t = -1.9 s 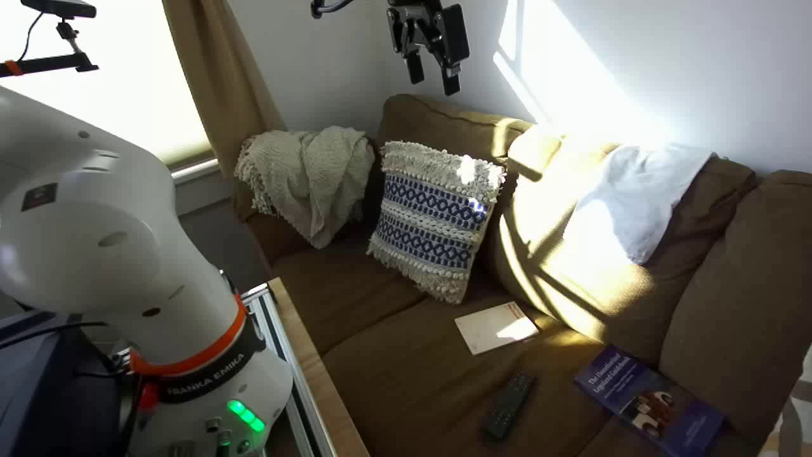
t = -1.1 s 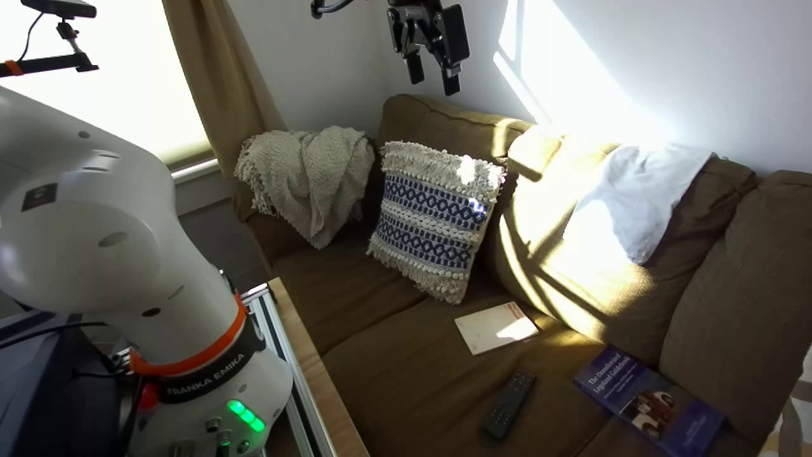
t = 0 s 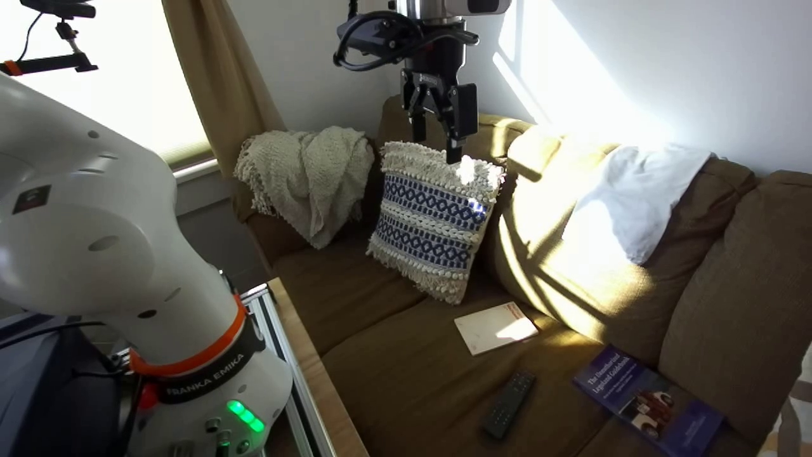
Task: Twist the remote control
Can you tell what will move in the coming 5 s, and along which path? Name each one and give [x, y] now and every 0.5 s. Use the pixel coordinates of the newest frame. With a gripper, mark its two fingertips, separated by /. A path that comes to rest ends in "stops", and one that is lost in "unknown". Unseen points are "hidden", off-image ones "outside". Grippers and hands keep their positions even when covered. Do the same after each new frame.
gripper: [455, 163]/[422, 144] [456, 160]/[423, 141] [456, 160]/[422, 141] [455, 160]/[422, 142] [452, 212]/[421, 190] [461, 251]/[429, 228] [464, 261]/[431, 238] [464, 261]/[431, 238] [464, 261]/[431, 238] [464, 261]/[431, 238] [459, 279]/[426, 255]

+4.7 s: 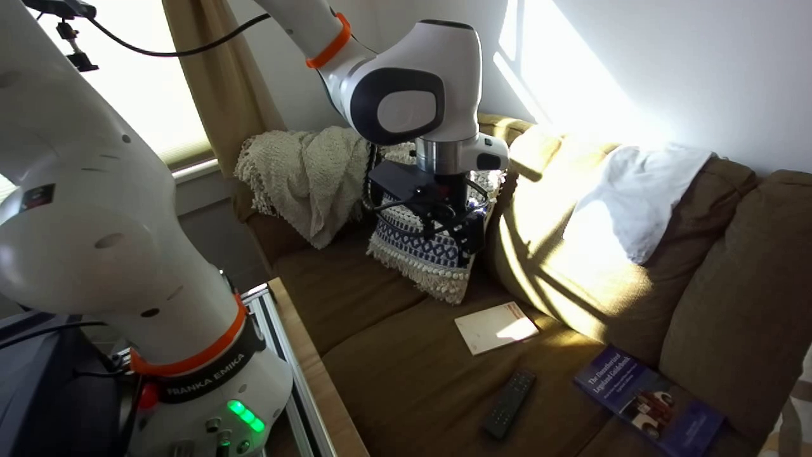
gripper: [463, 264]/[430, 241] [458, 294]/[423, 270] [476, 336]/[434, 314] [470, 376]/[429, 351] [472, 372]/[431, 348] [487, 390]/[444, 366] [498, 410]/[458, 386] [511, 420]/[472, 397] [512, 415]/[473, 393] [518, 408]/[480, 387] [518, 409]/[494, 394]

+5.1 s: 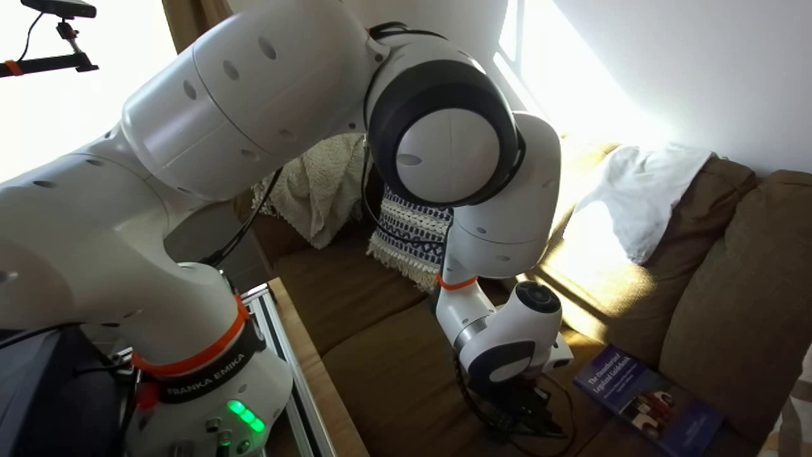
black remote control: [509, 405] [509, 405] [509, 404] [509, 402] [509, 395] stops
gripper: [519, 409]/[497, 396] [524, 412]/[487, 390] [515, 410]/[490, 394] [516, 412]/[499, 396] [518, 403]/[506, 382] [511, 399]/[507, 377] [499, 396]/[501, 375] [505, 402]/[510, 383] [508, 392]/[516, 375] stops

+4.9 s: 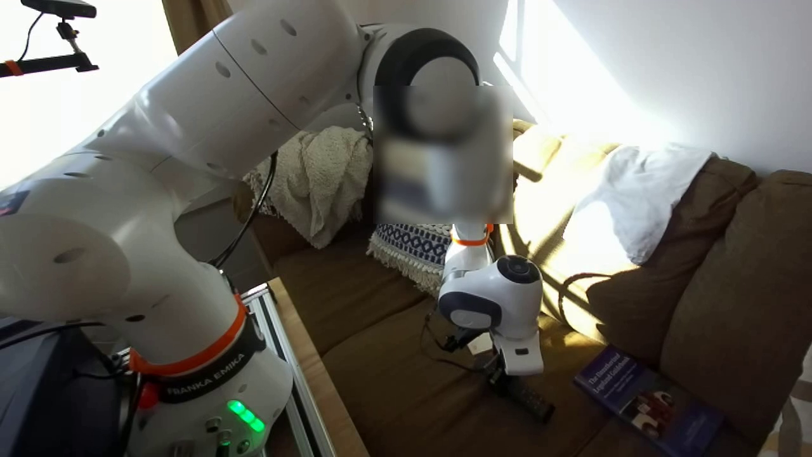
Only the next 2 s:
gripper: [502, 394]/[513, 379] [512, 386]/[528, 358] [510, 382]/[515, 345] [506, 393]/[498, 352] [517, 395]/[496, 356]

